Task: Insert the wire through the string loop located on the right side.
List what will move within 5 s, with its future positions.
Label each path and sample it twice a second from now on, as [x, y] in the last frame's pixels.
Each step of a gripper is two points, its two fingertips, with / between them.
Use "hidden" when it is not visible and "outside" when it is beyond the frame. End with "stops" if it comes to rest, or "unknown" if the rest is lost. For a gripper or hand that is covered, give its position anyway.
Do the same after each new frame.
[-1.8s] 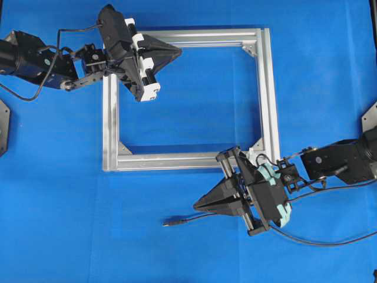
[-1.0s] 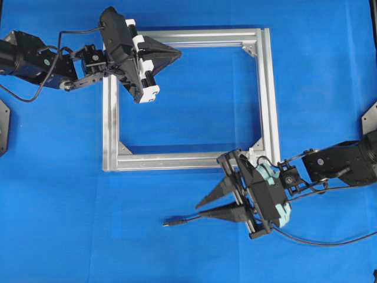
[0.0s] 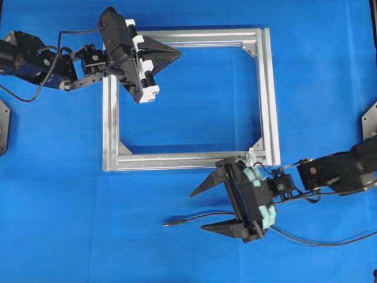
black wire with plug: [270, 226] [270, 226] [269, 223] [268, 220] [269, 218] [270, 216] [270, 216] [270, 215] [272, 213] [283, 202] [307, 183]
robot's right gripper: [197, 235]/[185, 194] [192, 235]/[183, 196] [190, 232]/[183, 199] [187, 216]/[187, 215] [189, 217]/[188, 216] [192, 218]/[192, 217] [193, 218]/[192, 217] [192, 217]/[192, 216] [192, 216]/[192, 216] [216, 207]/[216, 206] [267, 185]/[267, 184]

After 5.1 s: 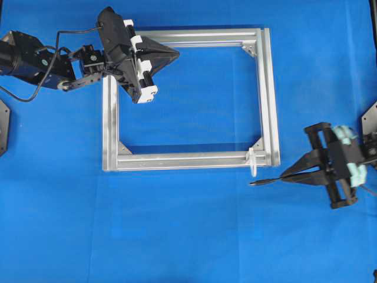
black wire with plug: [313, 178] [319, 173] [318, 166] [317, 159] [316, 157] [316, 157] [316, 157] [316, 158] [310, 160] [302, 163] [302, 163]
robot's left gripper: [168, 61]/[168, 63] [168, 61]/[168, 63] [168, 61]/[168, 63] [167, 61]/[168, 63] [167, 61]/[168, 63] [167, 61]/[168, 63] [168, 61]/[168, 63] [167, 61]/[168, 64] [168, 61]/[168, 63] [167, 61]/[168, 63] [170, 95]/[170, 97]
robot's right gripper: [278, 181]/[278, 180] [292, 177]/[291, 176] [287, 163]/[287, 162] [287, 160]/[286, 159] [286, 159]/[286, 159] [286, 159]/[286, 159] [287, 159]/[286, 158] [286, 159]/[286, 158] [273, 161]/[273, 160] [252, 164]/[252, 163] [252, 164]/[252, 163]

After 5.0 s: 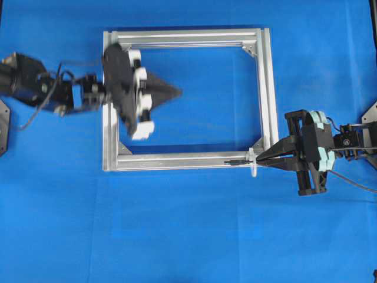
robot's left gripper: [170, 96]/[170, 99] [161, 157]/[161, 160] [171, 161]/[171, 163] [219, 158]/[219, 161] [227, 161]/[227, 164] [228, 142]/[227, 183] [227, 146]/[226, 185] [227, 148]/[226, 187] [227, 149]/[226, 187] [225, 151]/[224, 187] [224, 165]/[224, 171]

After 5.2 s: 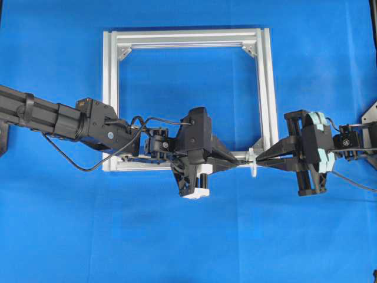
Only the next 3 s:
black wire with plug: [302, 163] [302, 163] [290, 167] [273, 172] [254, 172] [241, 169] [229, 167]
robot's left gripper: [225, 166]/[224, 171] [224, 166]/[224, 172] [222, 166]/[222, 172] [183, 161]/[183, 167] [133, 159]/[133, 165] [92, 156]/[92, 161] [68, 152]/[67, 158]
robot's right gripper: [252, 164]/[252, 163] [253, 174]/[250, 155] [255, 186]/[250, 144] stops

